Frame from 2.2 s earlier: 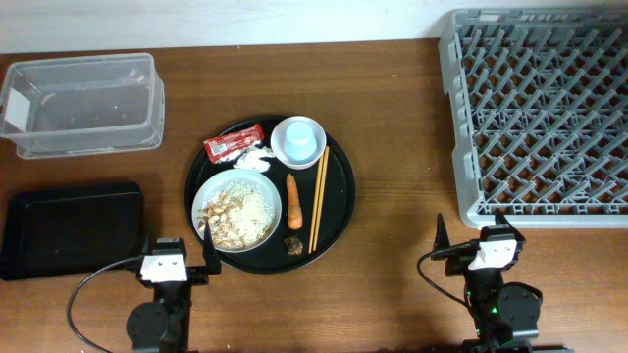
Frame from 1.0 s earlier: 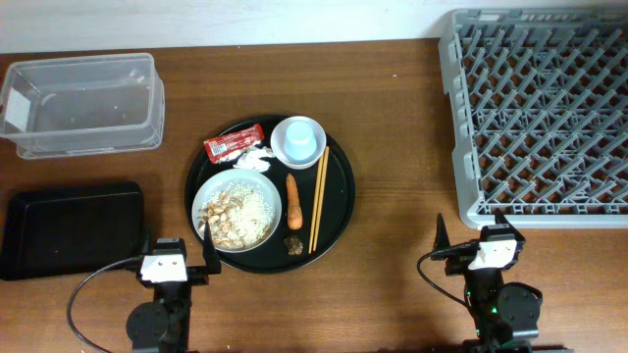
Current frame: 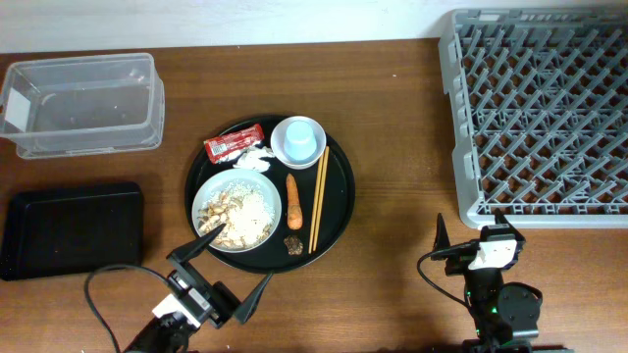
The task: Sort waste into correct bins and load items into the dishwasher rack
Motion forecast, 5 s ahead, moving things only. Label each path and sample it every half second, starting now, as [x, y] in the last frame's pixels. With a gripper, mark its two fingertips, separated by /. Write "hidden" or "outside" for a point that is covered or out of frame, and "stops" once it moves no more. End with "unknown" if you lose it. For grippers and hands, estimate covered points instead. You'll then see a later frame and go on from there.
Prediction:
robot's left gripper: [223, 224]/[269, 269] [200, 183]/[247, 204] [219, 188]/[260, 186] [229, 172]/[280, 167] [250, 170]/[296, 164] [252, 181]/[287, 174] [252, 193]/[284, 182] [256, 193]/[287, 182] [257, 191]/[285, 182] [261, 191]/[285, 184] [266, 193]/[287, 188]

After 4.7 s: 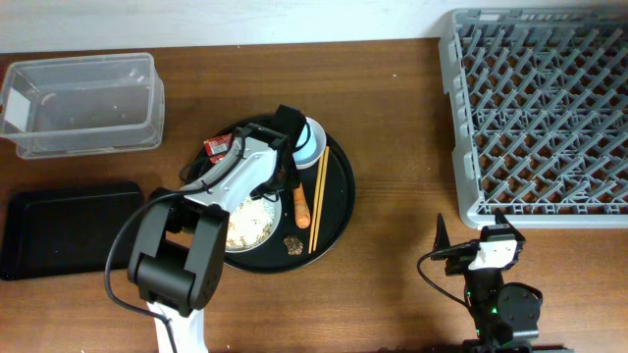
white plate: [237, 210] [237, 210] [237, 210] [237, 210] [234, 207] [231, 205] [226, 204] [222, 203] [214, 201] [191, 197] [153, 196]
rice and food scraps: [237, 215] [237, 215] [237, 215] [237, 215] [233, 212] [230, 210] [225, 209] [219, 209] [212, 207] [190, 204] [154, 203]
orange carrot: [300, 201] [300, 201] [300, 201] [300, 201] [297, 205] [293, 208] [289, 210] [286, 212] stops
round black tray: [270, 194] [270, 194] [270, 194] [270, 194] [269, 195] [267, 195] [264, 197] [260, 199] stops
brown food lump: [293, 245] [293, 245] [293, 245] [293, 245] [286, 248] [279, 250] [275, 252] [271, 254] stops
robot's left gripper: [263, 191]/[286, 185] [266, 193]/[287, 188] [265, 194]/[282, 190] [268, 194]/[277, 192] [273, 193]/[275, 192] [271, 194]/[271, 194] [269, 196]/[269, 196] [262, 200]/[262, 200] [256, 194]/[256, 194] [236, 186]/[236, 186] [196, 178]/[196, 178]

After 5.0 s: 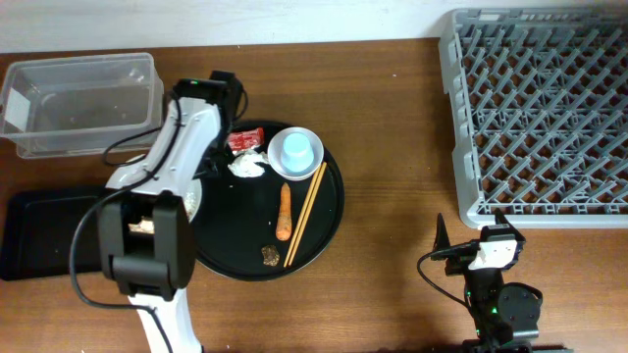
white plate: [153, 196] [117, 200] [89, 208] [79, 209] [77, 204] [75, 199] [69, 196] [67, 194] [65, 194] stops
rice and food scraps: [154, 203] [120, 207] [92, 215] [82, 222] [79, 227] [78, 232] stops
robot's left gripper: [196, 178]/[196, 178] [157, 177]/[157, 177] [116, 177]/[116, 177] [103, 170]/[103, 170] [77, 162]/[77, 162] [70, 156]/[70, 156] [47, 162]/[47, 162] [43, 154]/[43, 154] stops

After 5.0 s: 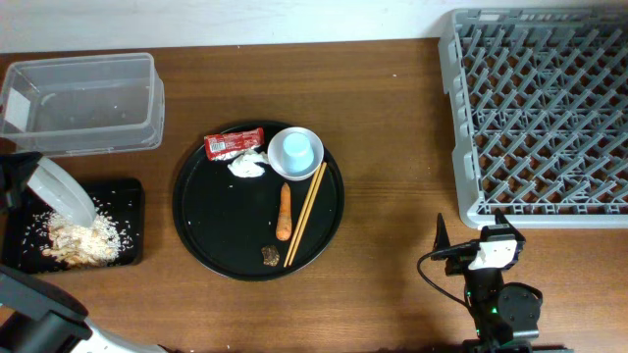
white plate: [62, 191] [70, 185] [105, 188] [140, 191] [175, 193] [197, 204] [210, 212] [210, 214] [207, 216] stops
orange carrot: [285, 213] [285, 213] [285, 213] [285, 213] [285, 213] [285, 213] [283, 214] [278, 215] [275, 216] stops
round black tray: [258, 200] [258, 200] [258, 200] [258, 200] [258, 200] [258, 200] [257, 201] [254, 203] [250, 204] stops
robot's left gripper: [39, 154]/[39, 154] [42, 150]/[42, 150] [58, 147]/[58, 147] [92, 151]/[92, 151] [210, 158]/[210, 158] [249, 196]/[249, 196] [252, 190]/[252, 190] [254, 196]/[254, 196] [248, 204]/[248, 204] stops

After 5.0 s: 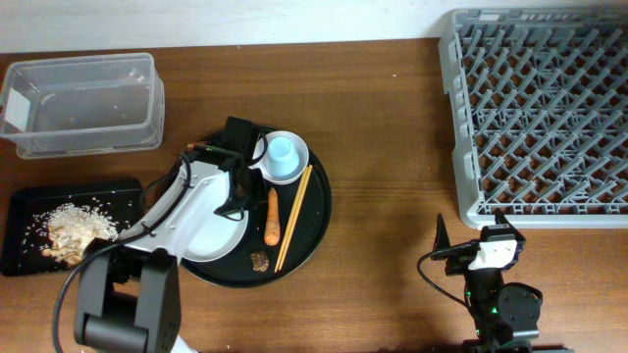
orange carrot: [272, 218] [270, 218] [270, 219] [270, 219] [270, 219] [270, 219] [270, 219] [267, 218] [163, 185] [96, 186] [66, 205]
robot's left gripper: [247, 202]/[247, 202] [241, 210]/[254, 206] [243, 193]/[261, 189] [260, 208]/[286, 208] [261, 223]/[282, 223] [263, 225]/[281, 225] [264, 226]/[280, 226] [266, 224]/[275, 224] [189, 167]/[199, 163] [68, 192]/[74, 183] [64, 222]/[68, 213]

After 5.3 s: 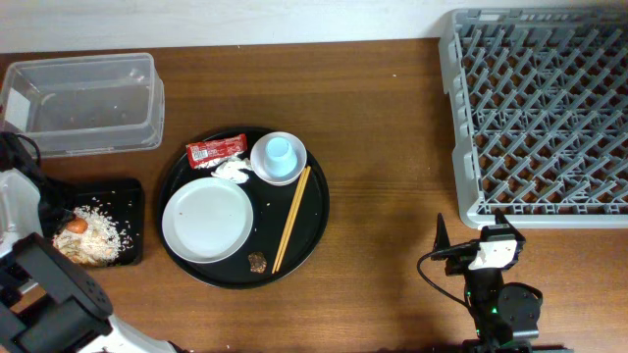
orange carrot: [59, 213] [72, 227] stops
robot's left gripper: [62, 226]/[67, 218] [74, 238]/[83, 220] [81, 223]/[92, 198] [177, 190]/[205, 170] [243, 243]/[278, 239] [238, 267]/[276, 260] [245, 269]/[278, 257] [243, 271]/[272, 258] [245, 271]/[267, 261] [247, 272]/[257, 268] [238, 227]/[251, 220]

